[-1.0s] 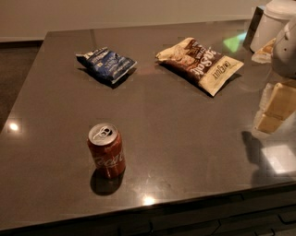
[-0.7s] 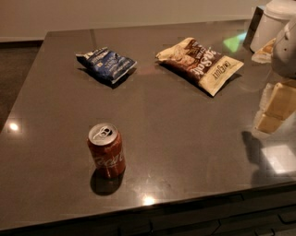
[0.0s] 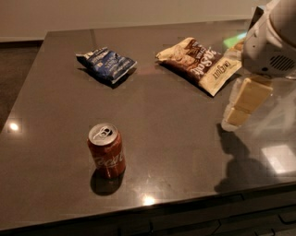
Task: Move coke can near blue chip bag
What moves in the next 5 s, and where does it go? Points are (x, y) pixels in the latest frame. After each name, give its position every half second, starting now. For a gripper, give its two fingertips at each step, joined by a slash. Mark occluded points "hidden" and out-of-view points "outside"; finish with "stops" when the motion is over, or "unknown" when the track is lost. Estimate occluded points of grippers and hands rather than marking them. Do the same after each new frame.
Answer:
red coke can: (107, 151) (107, 151) (107, 151) (107, 151) (107, 151) (107, 151) (107, 151) (112, 136) (120, 111) (126, 86) (125, 74)
robot gripper with yellow fingers: (227, 127)/(224, 55) (197, 137)/(191, 66) (167, 148)/(158, 77) (145, 163)/(135, 88) (123, 179)/(116, 98) (111, 181)/(105, 109) (99, 165)/(99, 124) (103, 148)/(105, 111) (112, 119)/(118, 85) (116, 91)/(122, 62) (114, 77)/(120, 54)

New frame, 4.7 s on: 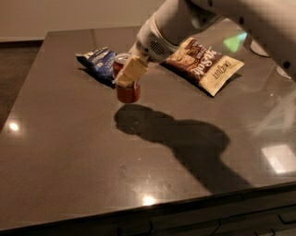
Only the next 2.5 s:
red coke can: (127, 78) (124, 72) (123, 70) (123, 70) (124, 70) (125, 69)
robot gripper with yellow fingers: (116, 82)/(122, 56) (113, 75)/(120, 53) (112, 73)/(119, 53) (112, 73)/(118, 54) (114, 72)/(120, 54) (116, 71)/(121, 53)

